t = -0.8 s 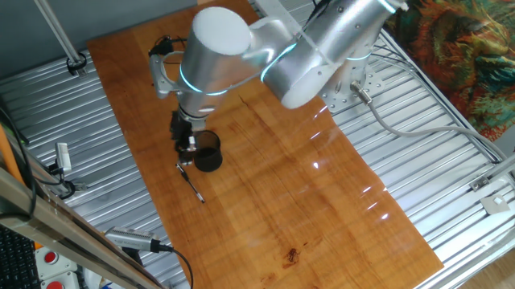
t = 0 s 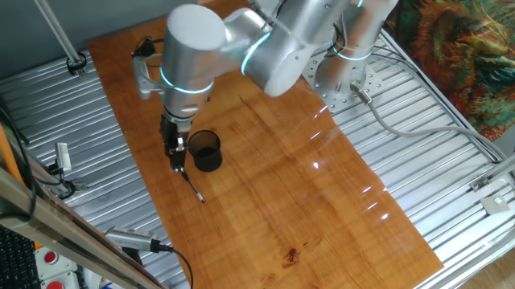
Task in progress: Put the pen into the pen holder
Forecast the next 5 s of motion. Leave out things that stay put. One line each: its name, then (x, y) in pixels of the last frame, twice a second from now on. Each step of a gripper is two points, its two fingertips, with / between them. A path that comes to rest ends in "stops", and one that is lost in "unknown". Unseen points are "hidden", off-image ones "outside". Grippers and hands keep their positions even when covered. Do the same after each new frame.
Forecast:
gripper: (173, 168)/(165, 137) (174, 167)/(166, 143) (176, 166)/(165, 143) (177, 165)/(164, 144) (181, 165)/(162, 147) (182, 165)/(163, 156) (184, 162)/(163, 160) (185, 160)/(163, 163) (186, 163)/(165, 167) (185, 168)/(165, 173) (183, 170)/(162, 175)

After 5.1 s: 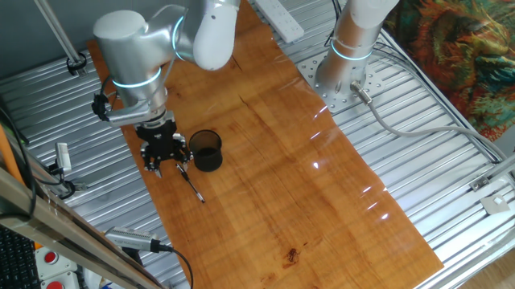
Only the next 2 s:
gripper: (183, 169)/(162, 175) (183, 166)/(162, 169) (182, 166)/(162, 161) (179, 165)/(164, 152) (177, 163)/(167, 147)

